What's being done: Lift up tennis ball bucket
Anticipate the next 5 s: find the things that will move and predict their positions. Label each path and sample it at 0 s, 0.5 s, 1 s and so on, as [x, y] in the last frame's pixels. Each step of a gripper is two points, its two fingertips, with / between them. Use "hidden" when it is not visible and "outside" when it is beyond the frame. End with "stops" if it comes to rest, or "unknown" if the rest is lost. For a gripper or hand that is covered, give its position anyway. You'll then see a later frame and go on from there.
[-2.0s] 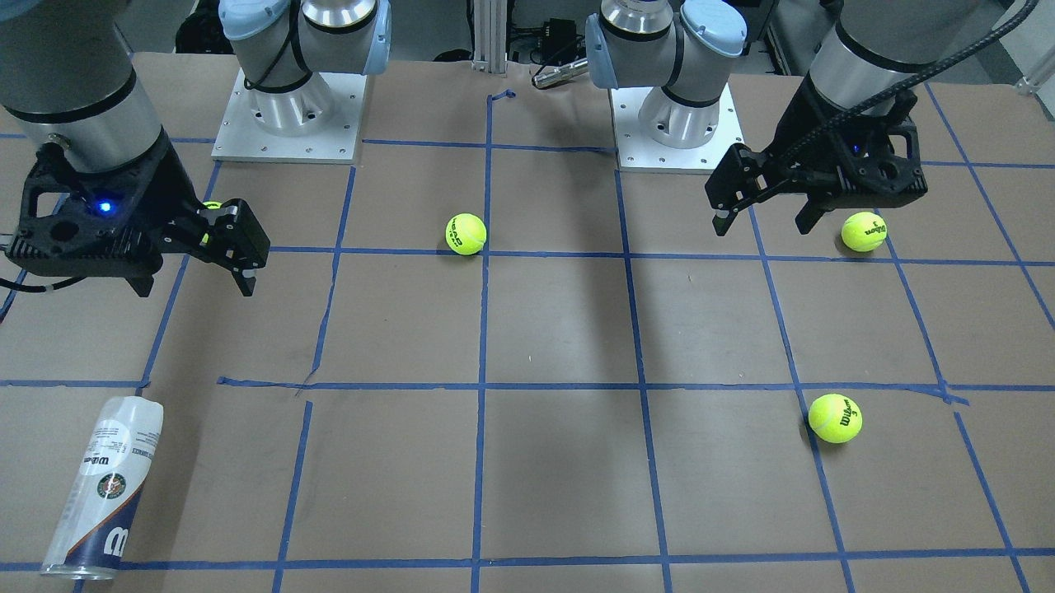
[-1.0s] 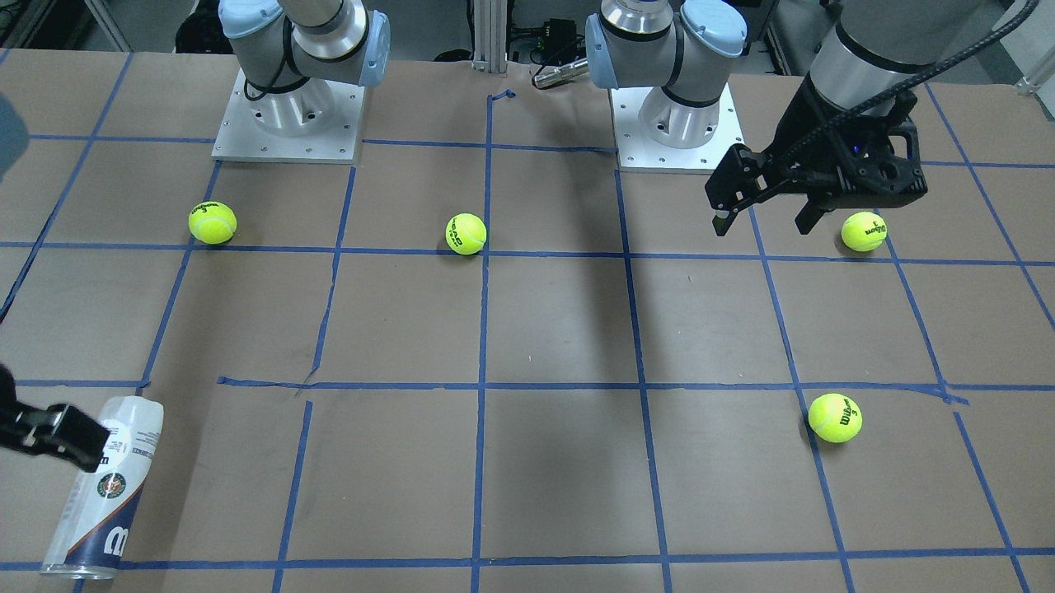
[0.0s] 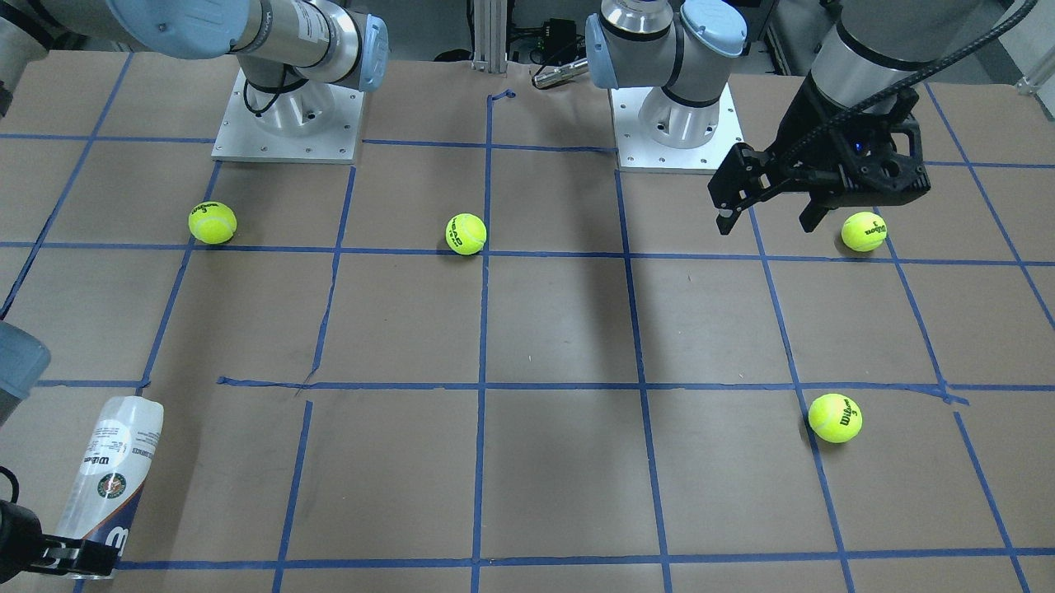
clear tennis ball can with white and blue label: [105, 486] [105, 486] [107, 484] [133, 476] [237, 455] [340, 434] [436, 426] [480, 420] [492, 412] [503, 406] [509, 416]
robot's right gripper: [106, 567]/[29, 560] [116, 576]/[42, 570] [118, 577]/[46, 572] [122, 568]/[57, 566] [267, 516]/[198, 538] [431, 456]/[382, 502] [546, 404]/[534, 456] [566, 394]/[570, 441] [571, 387]/[575, 432] [583, 375]/[586, 419] [585, 368]/[584, 420]

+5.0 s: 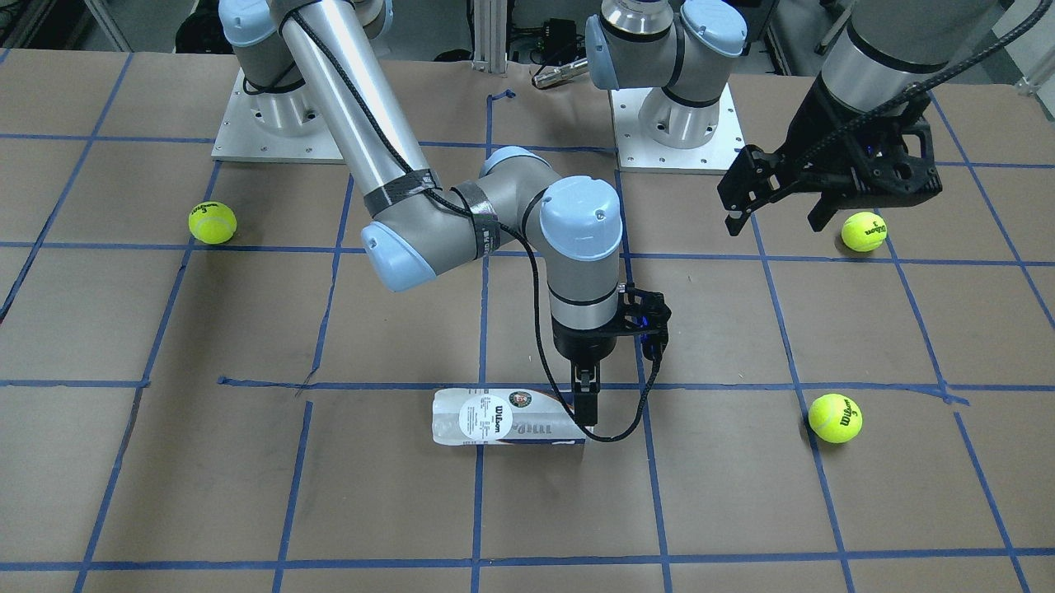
robot's left gripper: [808, 227]/[733, 231] [811, 230]/[736, 235] [808, 259]/[735, 262] [738, 343]/[676, 338] [684, 398]/[631, 391] [643, 435]/[596, 427] [609, 433]/[566, 428] [583, 423]/[541, 423] [588, 423]/[545, 424] [581, 402]/[538, 406] [563, 395]/[523, 400]
robot's right gripper: [585, 368]/[584, 421] [515, 370]/[494, 430] [412, 355]/[359, 415] [342, 307]/[260, 353] [306, 292]/[213, 308] [287, 272]/[199, 271] [273, 261]/[186, 257] stops

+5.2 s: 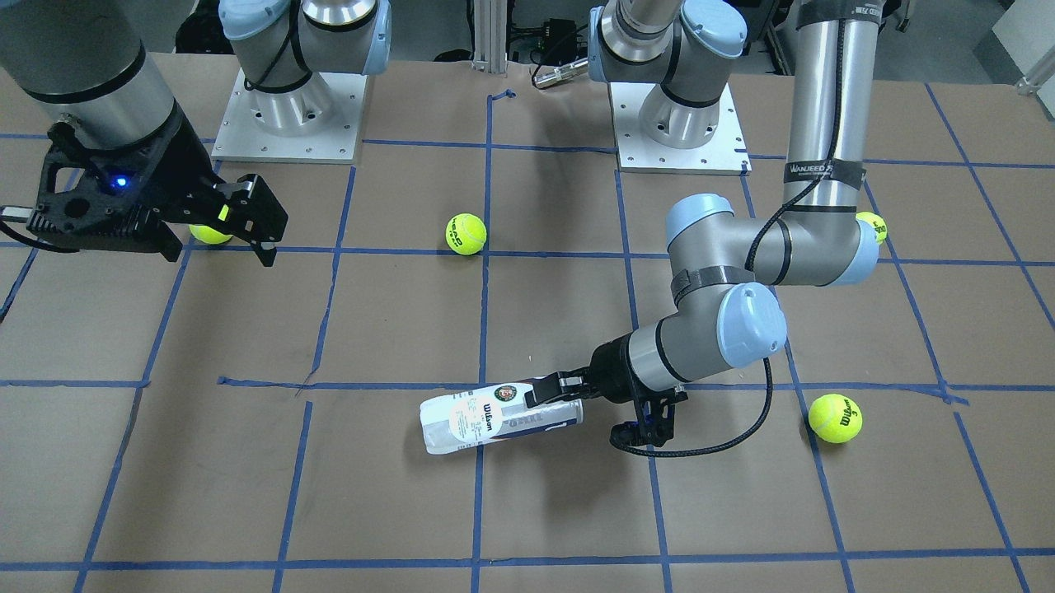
clear tennis ball can with white and blue label: [501, 415] [555, 427] [610, 440] [664, 452] [637, 454] [604, 455] [590, 447] [577, 439] stops
robot's left gripper: [555, 397]/[527, 401] [568, 417]/[554, 422] [636, 419]/[634, 420] [675, 442]/[672, 443] [612, 448]/[609, 448] [587, 444]/[585, 445] [574, 439]/[571, 439] [597, 423]/[548, 428] [646, 371]/[560, 381] [775, 295]/[686, 302] [800, 272]/[718, 280]

